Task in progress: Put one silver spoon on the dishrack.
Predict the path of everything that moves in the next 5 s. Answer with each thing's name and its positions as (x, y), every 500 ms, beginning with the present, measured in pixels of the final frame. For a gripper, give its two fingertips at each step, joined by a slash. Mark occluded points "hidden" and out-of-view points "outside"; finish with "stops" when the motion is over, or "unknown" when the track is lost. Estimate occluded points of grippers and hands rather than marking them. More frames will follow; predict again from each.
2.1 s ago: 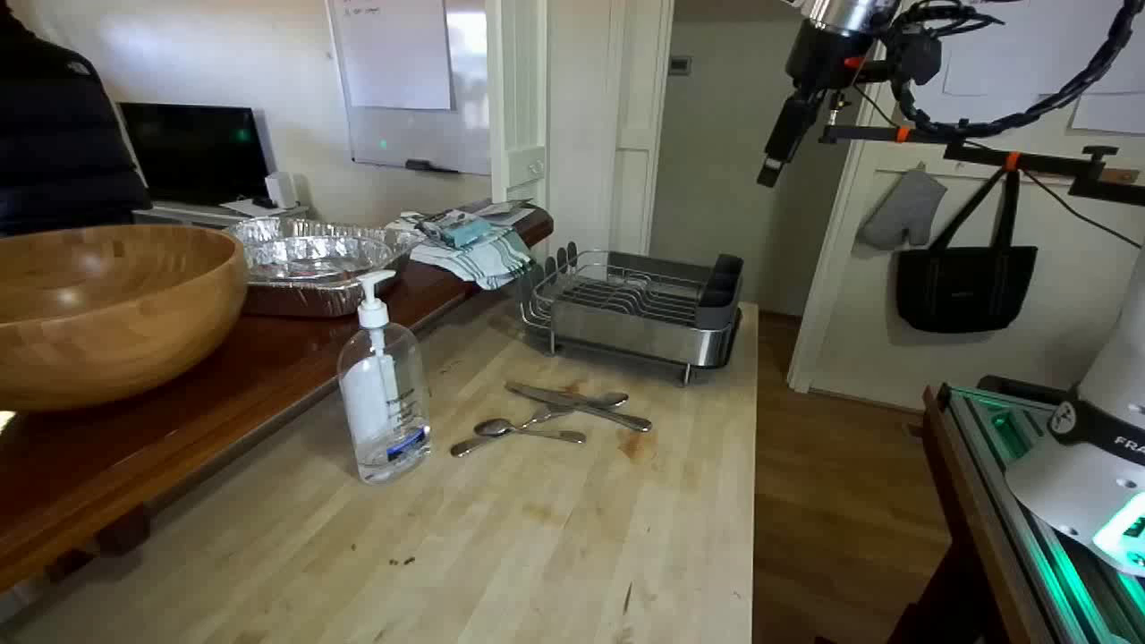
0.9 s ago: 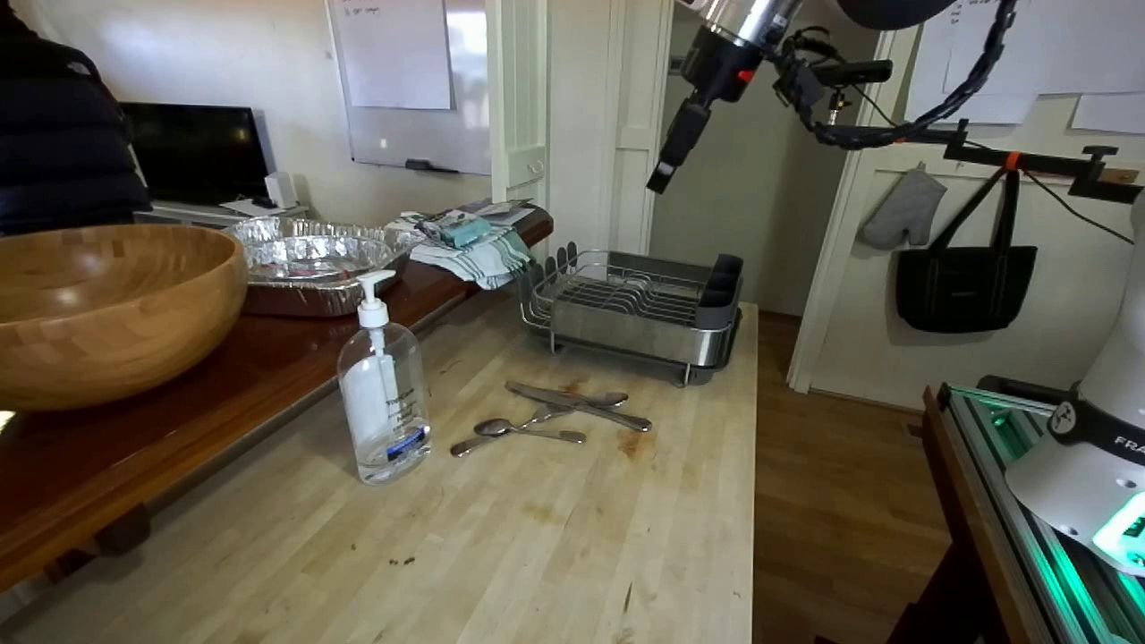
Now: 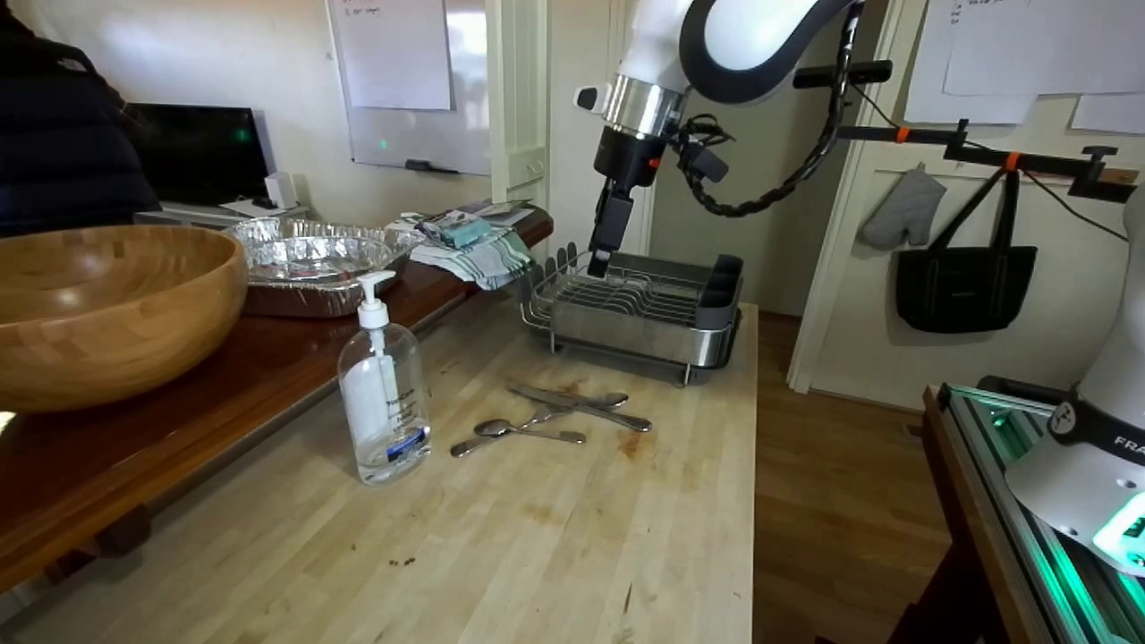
gripper: (595, 253)/(596, 275) (594, 262)/(593, 285) (574, 334)/(567, 358) (544, 374)/(531, 399) (523, 395)/(511, 421) (522, 405)/(514, 434) (520, 420)/(516, 437) (517, 424)/(514, 435) (514, 426)/(512, 432) (508, 423)/(508, 425) (502, 406)/(501, 407)

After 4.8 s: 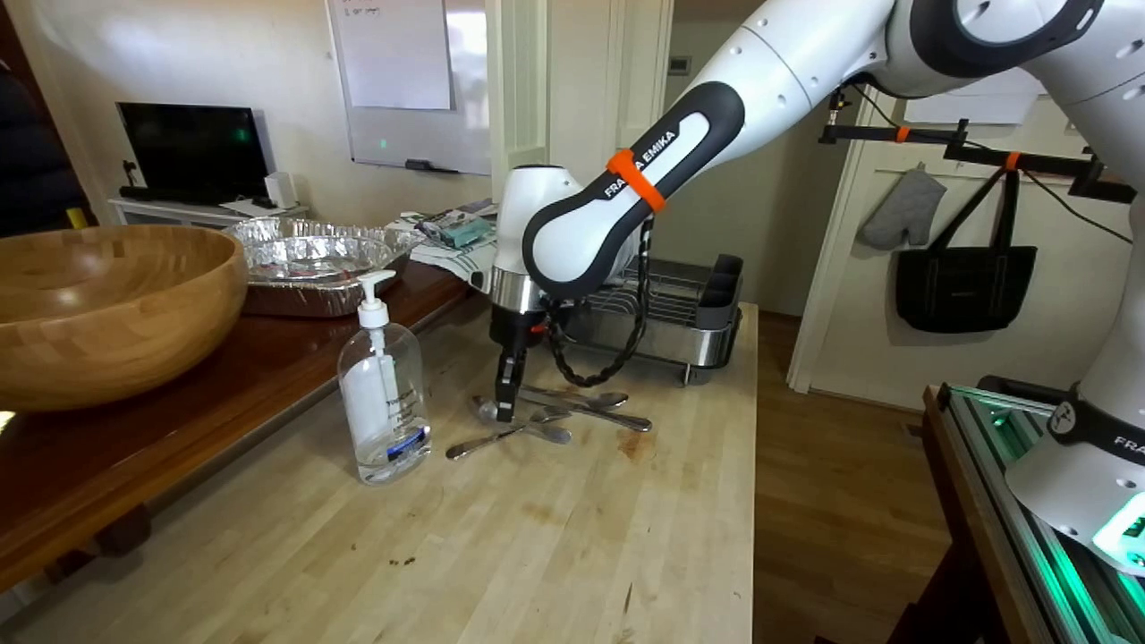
silver spoon: (519, 422) (515, 399) (521, 383) (546, 358) (585, 329) (626, 293) (643, 268) (652, 254) (681, 257) (696, 276) (708, 269)
gripper: (506, 418)/(505, 420) (500, 393)/(500, 394) (505, 381)/(504, 383) (533, 350)/(532, 352) (573, 322)/(572, 323) (618, 286)/(617, 287) (635, 260)/(633, 261) (646, 245)/(644, 246) (673, 243)/(671, 243) (687, 265)/(685, 266) (702, 257)/(699, 258)

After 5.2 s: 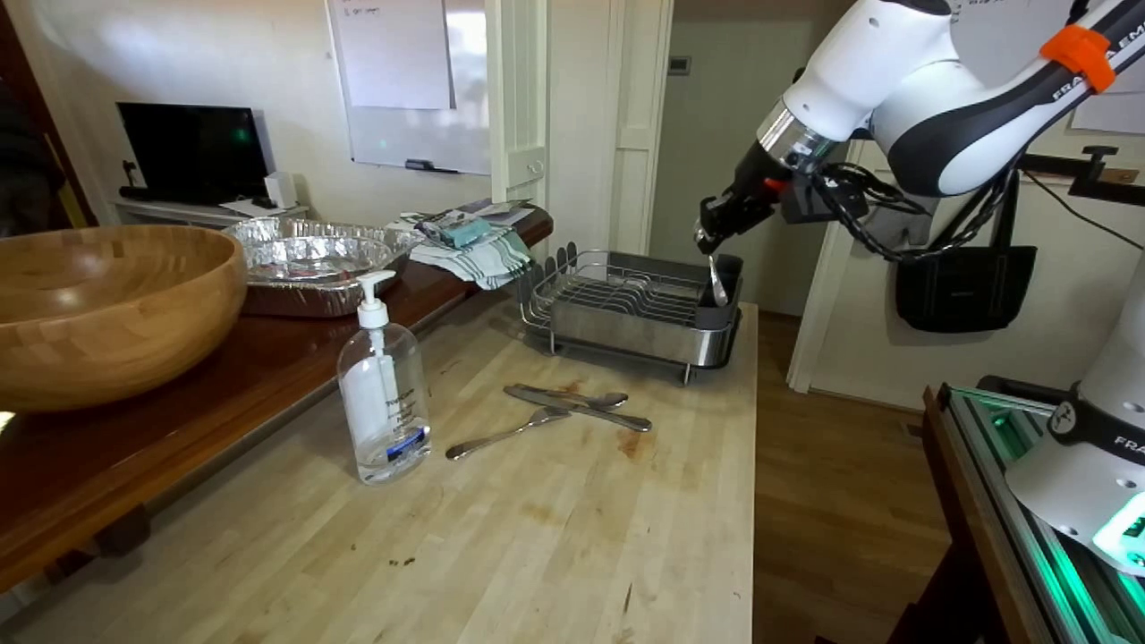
silver spoon: (712, 267) (710, 256) (715, 256) (716, 256) (715, 256) (708, 260) (700, 264) (693, 273) (690, 280) (687, 286) (685, 292)
gripper: (705, 251)/(702, 251) (705, 240)/(702, 241) (709, 243)/(706, 243) (710, 243)/(707, 243) (710, 244)/(707, 244) (703, 246)/(701, 247) (694, 250)/(692, 251) (690, 262)/(688, 263) (689, 266)/(687, 268) stops

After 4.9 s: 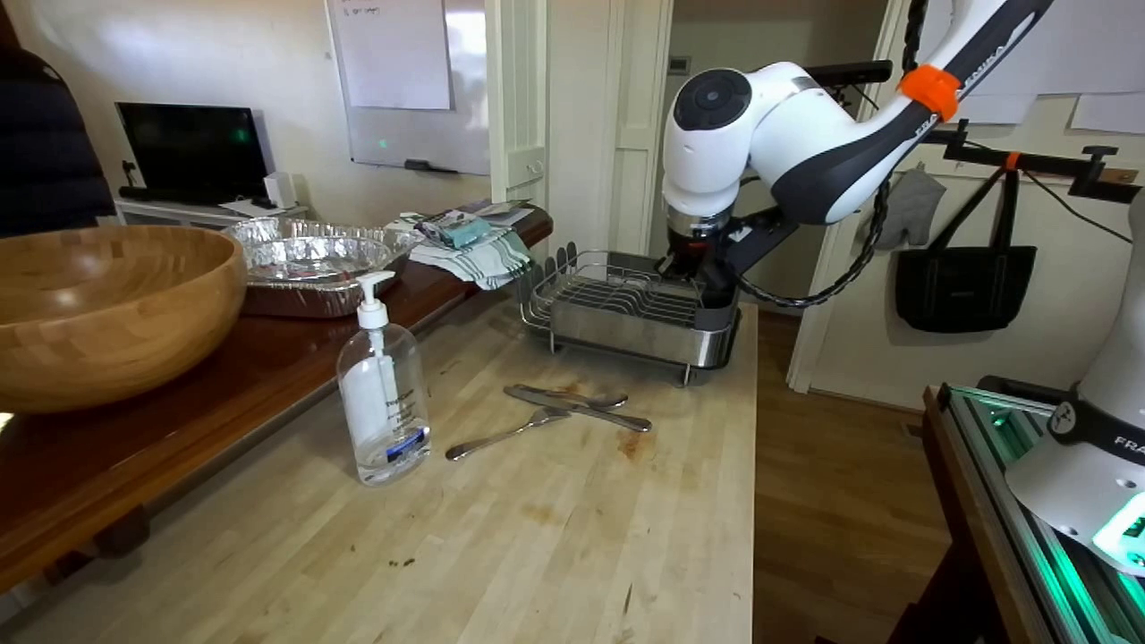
gripper: (688, 275)/(685, 277) (688, 280)/(685, 282) (685, 294)/(682, 296) (684, 298)/(682, 300) (686, 308)/(663, 323) (689, 309)/(644, 337) (684, 309)/(638, 332) (672, 314)/(626, 334) (659, 336)/(641, 344) (670, 353)/(670, 353) (681, 338)/(680, 338)

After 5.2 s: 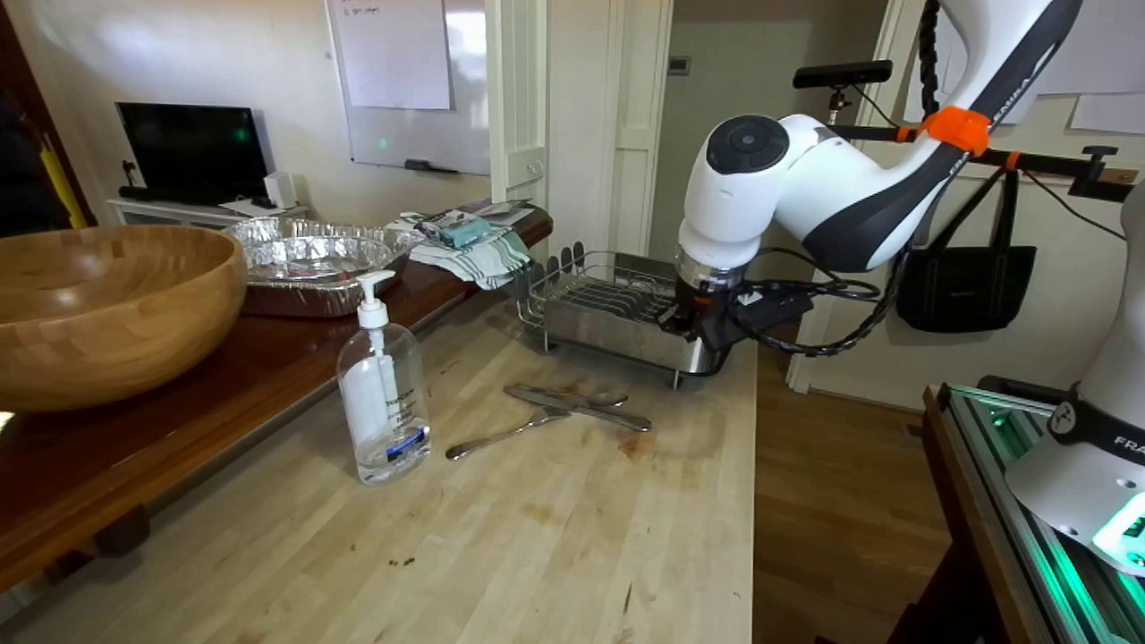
gripper: (687, 337)/(687, 337) (711, 337)/(711, 338) (724, 323)/(723, 323) (719, 327)/(718, 327) (697, 329)/(696, 329) (664, 321)/(663, 321) (665, 337)/(665, 338) (672, 339)/(671, 339) (688, 332)/(688, 332) (699, 331)/(699, 332) (711, 330)/(711, 330)

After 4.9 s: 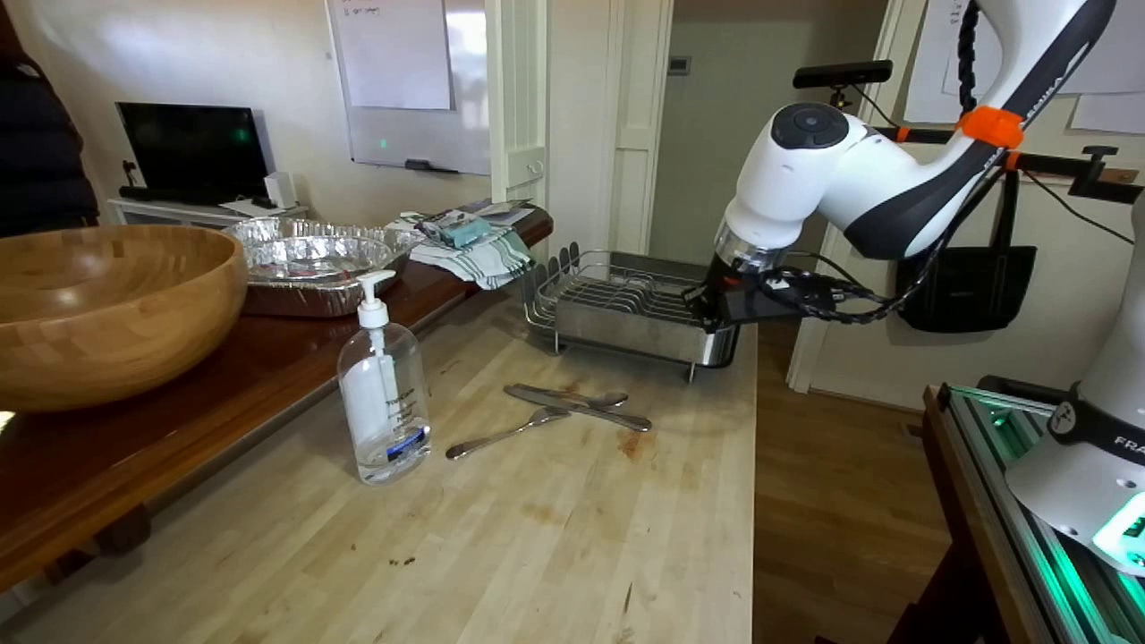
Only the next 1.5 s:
gripper: (708, 330)/(707, 330) (719, 328)/(719, 328) (702, 332)/(702, 332) (674, 334)/(663, 336)

